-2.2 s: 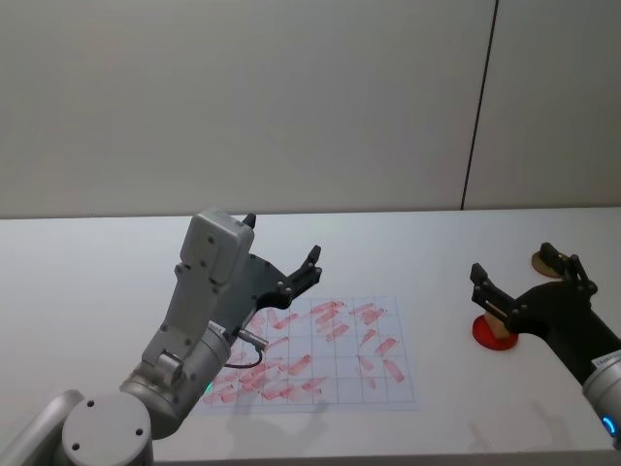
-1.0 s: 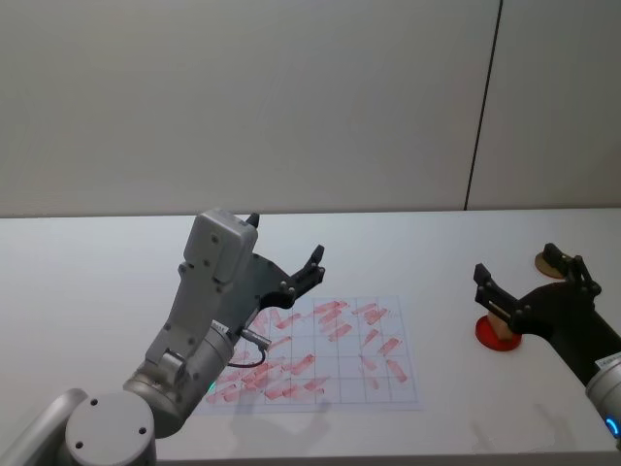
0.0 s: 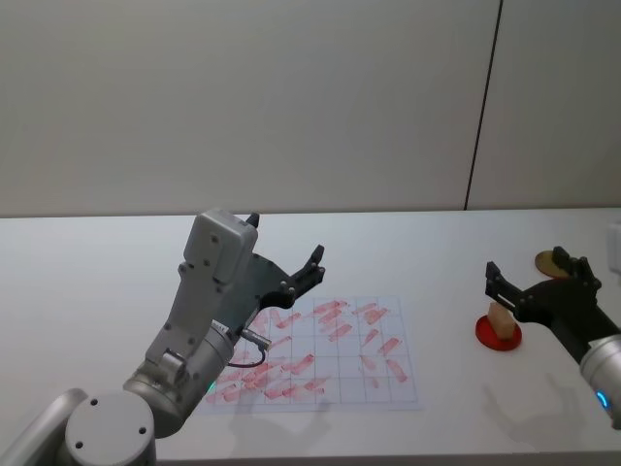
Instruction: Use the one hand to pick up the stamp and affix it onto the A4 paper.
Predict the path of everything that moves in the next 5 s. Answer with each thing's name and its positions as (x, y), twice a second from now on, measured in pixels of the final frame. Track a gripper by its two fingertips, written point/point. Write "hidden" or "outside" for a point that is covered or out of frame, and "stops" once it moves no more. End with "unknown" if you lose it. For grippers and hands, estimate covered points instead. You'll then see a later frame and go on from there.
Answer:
wooden stamp: (501, 320) (501, 320) (501, 320) (501, 320) (501, 320) (501, 320) (504, 320) (507, 315) (494, 285) (464, 264) (416, 304)
robot's right gripper: (487, 270)/(549, 254) (486, 271)/(545, 260) (485, 285)/(541, 277) (483, 295)/(537, 289) (484, 306)/(523, 302) (492, 312)/(506, 311) (495, 316)/(507, 314) (500, 313)/(511, 312) (495, 270)/(507, 268) (457, 257)/(469, 254) (403, 304)/(414, 299)

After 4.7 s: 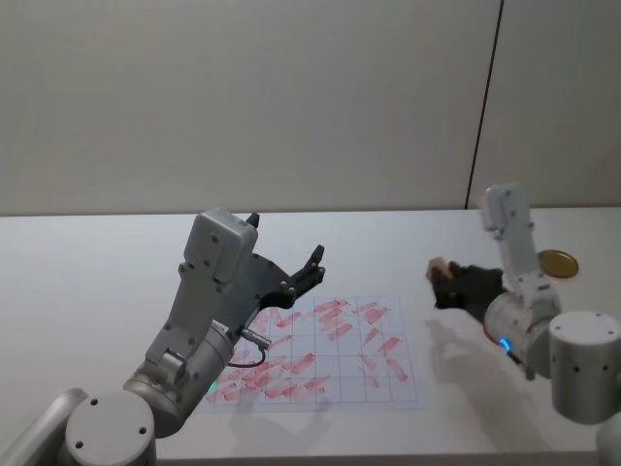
wooden stamp: (441, 277) (400, 322) (387, 345) (386, 348) (386, 350) (385, 353) (391, 326) (396, 299) (402, 272) (449, 266) (487, 280)
robot's right gripper: (433, 273)/(444, 269) (393, 318)/(404, 313) (383, 342)/(394, 336) (380, 349)/(390, 344) (378, 353)/(389, 347) (378, 355)/(388, 350) (379, 352)/(389, 347) (379, 326)/(389, 321) (395, 270)/(406, 265) (442, 264)/(454, 260) (483, 278)/(495, 275)

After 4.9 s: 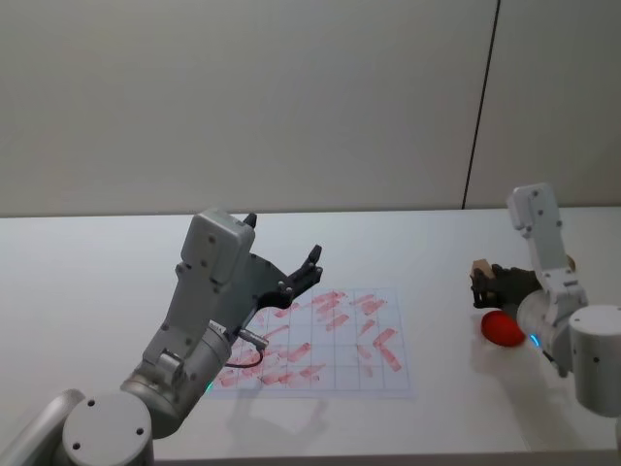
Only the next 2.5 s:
wooden stamp: (483, 278) (501, 291) (508, 307) (513, 319) stops
robot's right gripper: (477, 275)/(489, 272) (496, 287)/(508, 284) (500, 299)/(512, 296) (494, 310)/(516, 306) (481, 300)/(528, 290) (485, 265)/(540, 252)

